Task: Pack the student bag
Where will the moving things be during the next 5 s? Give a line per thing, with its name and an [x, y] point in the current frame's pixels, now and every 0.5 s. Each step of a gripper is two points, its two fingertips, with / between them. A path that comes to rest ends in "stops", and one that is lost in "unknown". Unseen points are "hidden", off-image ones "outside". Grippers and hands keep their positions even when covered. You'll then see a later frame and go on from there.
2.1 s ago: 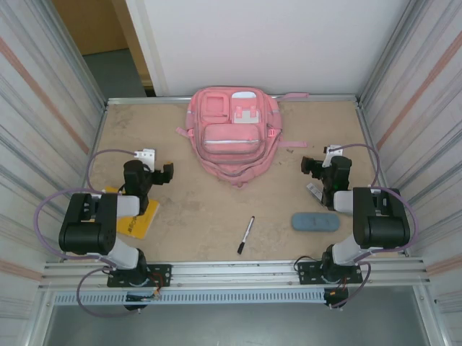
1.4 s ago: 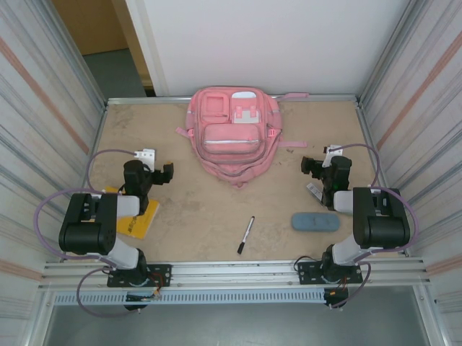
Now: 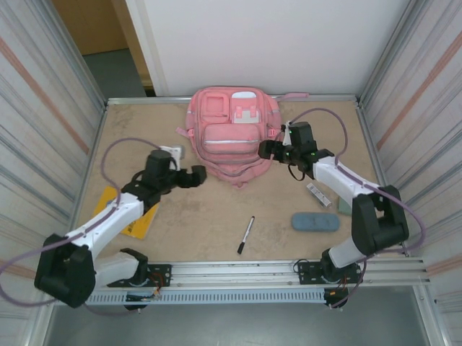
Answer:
pink backpack: [233, 134] [228, 138] [223, 142] [223, 142] [223, 142] [228, 143] [234, 143] stops
robot's left gripper: [179, 168]/[201, 168] [196, 175]/[219, 172] [182, 174]/[205, 169] [178, 185]/[198, 178] [181, 184]/[195, 179] [184, 188]/[198, 182] [198, 187]/[209, 181] [197, 177]/[212, 171] [209, 190]/[224, 190] [204, 189]/[219, 189] [207, 189]/[224, 189]
robot's right gripper: [262, 149]/[281, 152] [254, 163]/[255, 163] [223, 186]/[232, 183] [265, 170]/[274, 171] [256, 166]/[260, 166] [256, 168]/[256, 168] [237, 186]/[237, 186] [230, 195]/[238, 194] [240, 183]/[249, 176] [234, 185]/[238, 174] [236, 170]/[236, 170]

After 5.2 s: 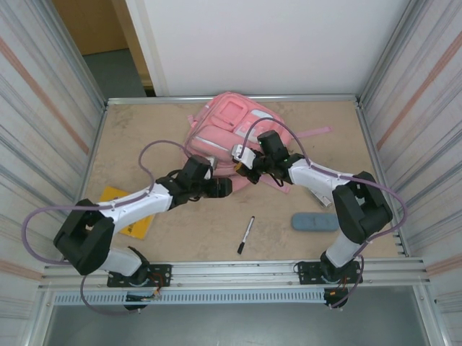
pink backpack: [235, 141] [234, 142] [236, 146] [236, 149] [239, 150] [239, 152] [239, 155] [242, 153] stops
robot's left gripper: [212, 184]/[229, 184] [219, 183]/[230, 183] [219, 185]/[220, 185] [220, 192]/[220, 192] [201, 185]/[202, 185] [215, 196]/[215, 196] [211, 193]/[212, 193] [199, 187]/[199, 187] [207, 192]/[221, 196] [217, 187]/[228, 192] [227, 191]/[227, 191]
robot's right gripper: [234, 168]/[234, 168] [232, 170]/[232, 170] [235, 172]/[235, 172] [230, 191]/[232, 176] [237, 180]/[237, 180] [232, 194]/[233, 178] [228, 192]/[228, 192] [240, 191]/[240, 182] [233, 200]/[234, 187] [236, 192]/[236, 192] [239, 190]/[239, 190]

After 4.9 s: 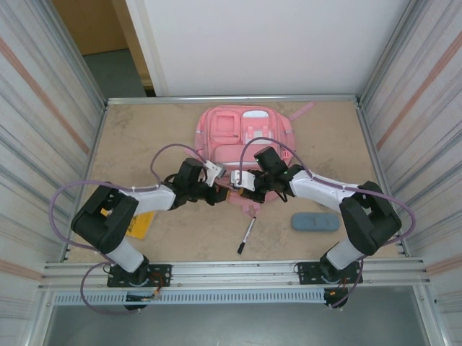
pink backpack: [245, 153] [243, 154] [242, 157] [240, 159] [235, 161] [235, 161] [236, 159] [235, 151] [230, 147] [228, 144] [226, 144]
robot's left gripper: [228, 191]/[229, 191] [211, 184]/[212, 184] [219, 190]/[219, 190] [204, 185]/[204, 185] [180, 171]/[188, 170] [213, 172]/[228, 187] [224, 167]/[235, 184] [231, 167]/[235, 174] [220, 138]/[220, 139] [216, 138]/[220, 142] [163, 168]/[178, 166]
robot's right gripper: [238, 192]/[238, 192] [244, 184]/[244, 184] [227, 196]/[232, 172] [230, 187]/[230, 186] [228, 198]/[229, 179] [282, 158]/[309, 159] [288, 181]/[309, 189] [279, 188]/[299, 195] [264, 197]/[284, 199] [249, 204]/[267, 202] [225, 206]/[242, 198]

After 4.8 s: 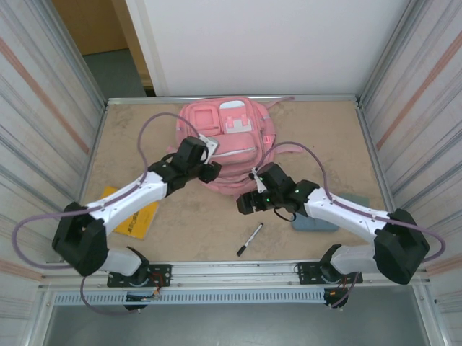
yellow book: [126, 212] [126, 212] [150, 215] [167, 217] [172, 217] [176, 216] [176, 213] [174, 210] [180, 199] [186, 188] [190, 189]
robot's left gripper: [201, 157]/[215, 163] [134, 213]/[144, 204] [159, 207]/[169, 201] [175, 227]/[187, 222] [149, 240]/[156, 231] [160, 230]/[167, 224] [155, 231]/[168, 221] [163, 223]/[175, 214] [171, 207]/[173, 205] [180, 192]/[181, 190] [187, 195]/[191, 187]
robot's right gripper: [239, 206]/[257, 200] [199, 208]/[214, 199] [191, 206]/[206, 200] [194, 203]/[206, 199] [192, 215]/[199, 212] [197, 227]/[205, 226] [193, 215]/[202, 211] [196, 217]/[199, 216] [193, 218]/[202, 217] [198, 227]/[204, 206] [198, 201]/[199, 198]

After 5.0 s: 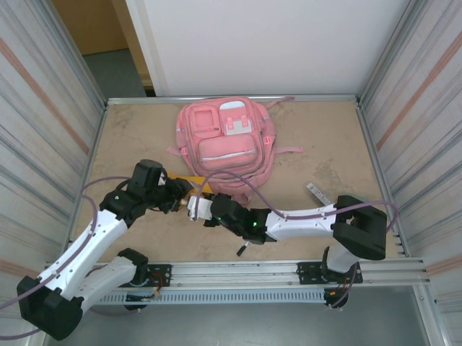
pink backpack: [226, 144] [226, 144] [227, 144] [226, 144] [228, 148] [232, 156] [234, 159] stops
yellow book: [190, 189] [233, 156] [285, 151] [284, 166] [260, 183] [239, 177] [232, 160] hidden hidden hidden hidden
robot's left gripper: [187, 195]/[191, 188] [191, 170]/[205, 169] [218, 153]/[230, 167] [226, 159]/[226, 159] [223, 134]/[223, 134] [224, 132]/[224, 132] [227, 132]/[227, 132] [229, 133]/[230, 133] [228, 131]/[228, 131] [230, 136]/[230, 136] [231, 137]/[235, 142]
robot's right gripper: [198, 201]/[199, 198] [262, 157]/[265, 154] [301, 161]/[304, 160] [294, 176]/[297, 174] [269, 206]/[270, 203] [245, 191]/[245, 188] [243, 167]/[243, 164] [231, 156]/[231, 154] [229, 154]/[229, 147] [233, 173]/[235, 155] [232, 213]/[230, 190]

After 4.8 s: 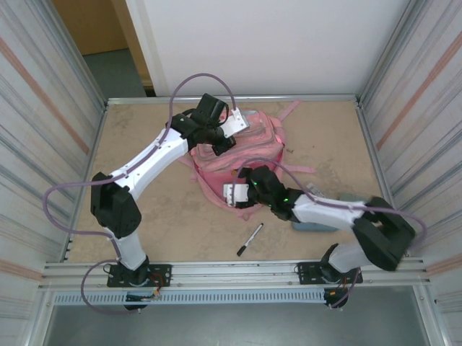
pink backpack: [236, 159] [238, 156] [237, 157] [235, 159] [218, 164] [207, 166] [206, 164] [206, 161] [210, 160] stops
robot's left gripper: [230, 137]/[231, 137] [220, 138]/[228, 144] [190, 149]/[200, 145] [192, 157]/[197, 155] [188, 195]/[196, 192] [170, 212]/[183, 205] [176, 205]/[184, 201] [183, 190]/[183, 190] [190, 188]/[190, 188] stops
robot's right gripper: [231, 195]/[232, 175] [238, 215]/[240, 190] [262, 170]/[281, 163] [263, 180]/[277, 181] [254, 155]/[265, 157] [250, 147]/[263, 146] [230, 189]/[242, 179] [214, 221]/[223, 210] [196, 224]/[208, 214] [199, 204]/[211, 200] [206, 202]/[206, 201]

